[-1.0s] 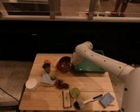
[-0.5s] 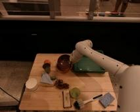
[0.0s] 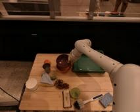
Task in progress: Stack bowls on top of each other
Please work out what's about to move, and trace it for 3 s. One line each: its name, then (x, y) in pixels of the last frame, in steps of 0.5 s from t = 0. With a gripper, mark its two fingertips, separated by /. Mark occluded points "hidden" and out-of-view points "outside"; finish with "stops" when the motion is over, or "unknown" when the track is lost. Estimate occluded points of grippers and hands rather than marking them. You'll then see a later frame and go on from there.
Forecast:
dark red bowl: (63, 61) (63, 62) (63, 63) (63, 65) stops
green plastic tray: (88, 62) (88, 62) (90, 62) (92, 62) stops
robot's right gripper: (71, 63)/(70, 63) (71, 64)/(68, 63) (75, 65)/(64, 64) (75, 65)/(63, 64) (74, 65)/(62, 64) (73, 64)/(61, 63) (74, 62)/(61, 61)

